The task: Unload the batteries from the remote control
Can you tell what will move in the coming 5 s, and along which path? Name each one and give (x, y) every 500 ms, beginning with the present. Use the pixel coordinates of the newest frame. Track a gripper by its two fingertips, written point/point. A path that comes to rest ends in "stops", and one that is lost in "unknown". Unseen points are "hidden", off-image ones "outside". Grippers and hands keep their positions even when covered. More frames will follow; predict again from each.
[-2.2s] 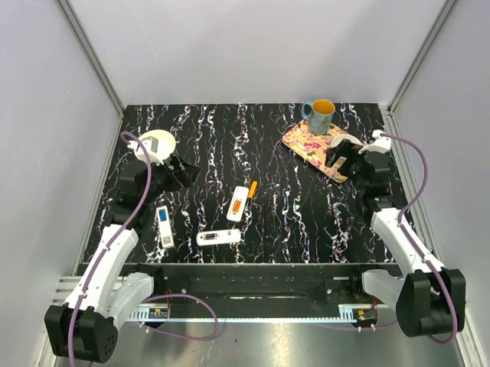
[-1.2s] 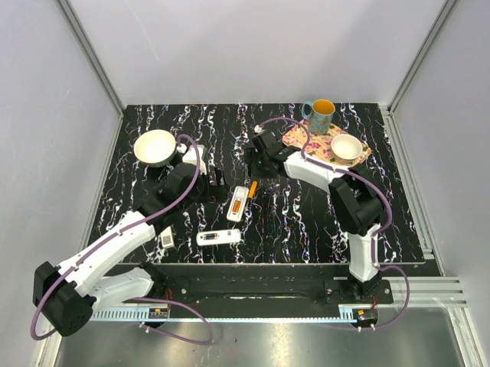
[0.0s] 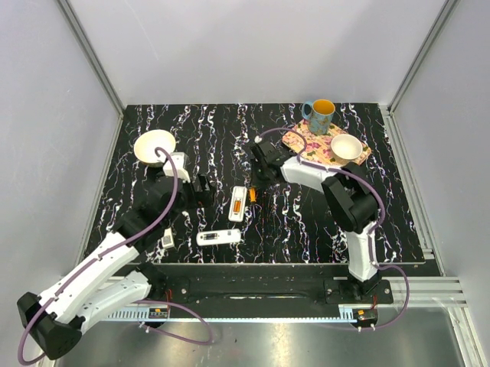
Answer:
orange-handled screwdriver: (253, 199) (268, 186) (278, 175) (271, 173) (264, 174) (263, 176) (263, 177) (264, 177) (273, 184) (279, 187) (283, 188)
left gripper: (215, 189)/(212, 206) (252, 186)/(254, 200) (280, 182)/(285, 192) (271, 182)/(276, 190) (263, 185)/(269, 192) (261, 188)/(268, 195) (262, 189)/(269, 196) (264, 187)/(272, 198) (247, 190)/(244, 202) (243, 199)/(231, 204) (249, 209)/(232, 205)
right gripper: (250, 187)/(256, 188) (268, 172)/(272, 175) (281, 158)/(284, 165) (279, 159)/(287, 168) (274, 163)/(280, 172) (268, 166)/(270, 172) (266, 165)/(266, 170) (267, 164)/(268, 170) (276, 172)/(277, 178) (282, 175)/(283, 181) (287, 176)/(288, 181)

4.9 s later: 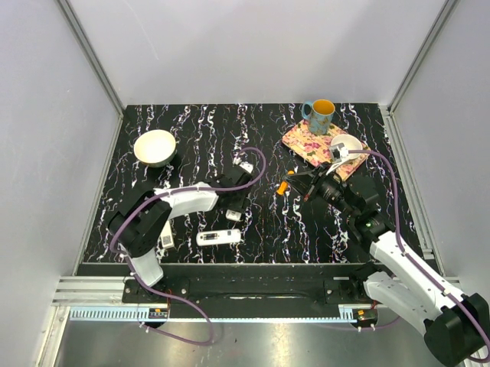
orange-handled screwdriver: (283, 187) (291, 189) (300, 190) (297, 191) (290, 194) (289, 193) (289, 194) (287, 194) (284, 195) (277, 195) (274, 193)
short white remote control: (237, 203) (262, 209) (272, 215) (278, 211) (277, 212) stops
left gripper: (246, 208)/(228, 205) (272, 214)/(255, 205) (280, 223)/(265, 214) (278, 215)/(270, 229) (267, 214)/(266, 229) (271, 214)/(270, 230) (270, 213)/(269, 229) (270, 213)/(275, 226) (267, 209)/(271, 217) (276, 202)/(280, 210) (273, 200)/(278, 206)
right gripper: (286, 176)/(287, 181) (294, 178)/(296, 183) (305, 180)/(306, 185) (300, 181)/(302, 186) (292, 183)/(294, 188) (291, 182)/(293, 187) (291, 182)/(292, 187) (289, 183)/(291, 188) (286, 183)/(287, 189) (280, 184)/(281, 190) (277, 183)/(279, 190)

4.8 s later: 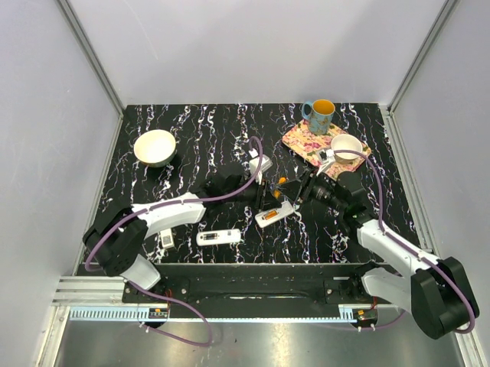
left gripper: (276, 200)/(280, 206) (270, 200)/(276, 206) (269, 200)/(275, 206) (268, 199)/(273, 208) (262, 202)/(265, 213) (265, 212)/(262, 228) (266, 211)/(266, 226) stops

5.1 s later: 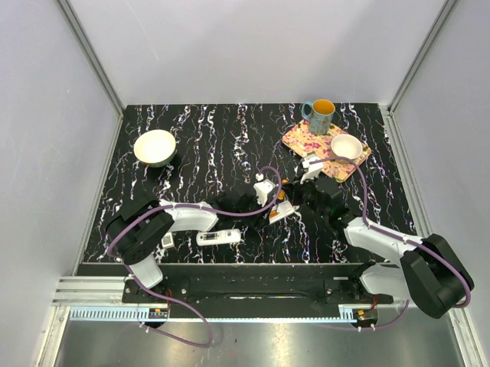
orange-handled screwdriver: (281, 194) (281, 194) (281, 194) (283, 195) (284, 197) (283, 197) (282, 198) (279, 199) (279, 202) (287, 204) (297, 197)
orange battery: (271, 214) (272, 214) (272, 214) (272, 214) (272, 214) (272, 214) (269, 216) (250, 227) (247, 229) hidden hidden
right gripper: (282, 183)/(283, 189) (282, 183)/(283, 189) (282, 184)/(284, 189) (284, 184)/(285, 190) (286, 188)/(287, 193) (285, 188)/(286, 193) (284, 189)/(285, 194) (283, 190)/(284, 196) (283, 193)/(284, 198) (288, 193)/(290, 198) (299, 187)/(302, 192)

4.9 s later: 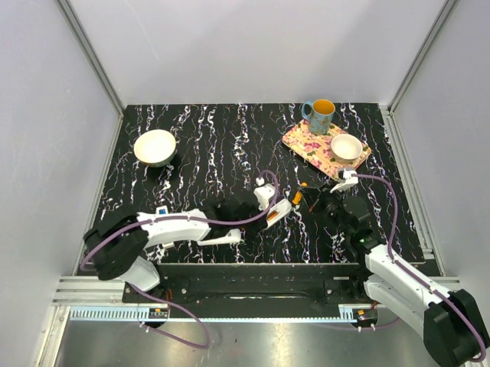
orange-handled screwdriver: (297, 198) (299, 193) (294, 197) (290, 194) (285, 188) (283, 186) (283, 189) (283, 190) (283, 190) (283, 190) (281, 184)
orange battery: (272, 216) hidden (272, 209) (272, 208) (273, 208) (272, 208) (272, 208) (273, 208) (274, 211) (273, 223) (270, 231)
left gripper: (265, 213)/(266, 228) (272, 210)/(270, 225) (268, 201)/(263, 216) (264, 196)/(259, 213) (263, 197)/(261, 219) (260, 196)/(262, 221) (260, 195)/(264, 219) (261, 195)/(266, 218) (263, 194)/(269, 217) (263, 193)/(271, 217) (260, 193)/(266, 216)
right gripper: (299, 187)/(302, 193) (300, 182)/(302, 187) (295, 186)/(297, 191) (291, 182)/(293, 188) (287, 177)/(289, 182) (286, 176)/(288, 181) (286, 178)/(288, 184) (286, 180)/(288, 185) (286, 179)/(288, 184) (286, 179)/(288, 184) (285, 172)/(286, 178)

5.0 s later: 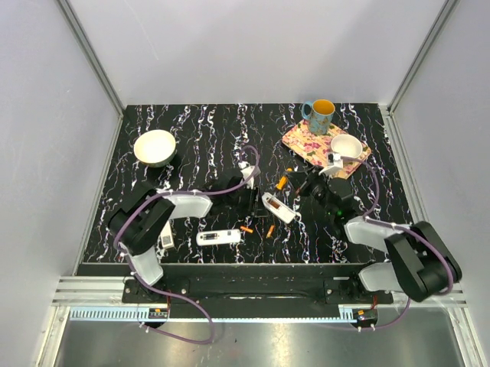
orange-handled screwdriver: (281, 183) (294, 179) (296, 183) (295, 184) (295, 183) (296, 183) (294, 184) stops
long white remote control: (218, 237) (218, 237) (218, 237) (218, 237) (220, 239) (218, 239) (215, 237) (214, 239) (214, 239) (217, 236) (231, 201)
left gripper: (260, 193)/(266, 216) (248, 195)/(254, 214) (246, 210)/(241, 234) (256, 229)/(240, 250) (237, 226)/(242, 240) (232, 223)/(240, 237) (217, 215)/(232, 222) (217, 212)/(235, 218) (210, 225)/(229, 229) (209, 229)/(228, 233) (227, 193)/(243, 200)
right gripper: (285, 172)/(286, 177) (297, 167)/(300, 173) (297, 172)/(299, 177) (296, 173)/(298, 178) (297, 172)/(299, 177) (297, 172)/(299, 177) (296, 174)/(298, 179) stops

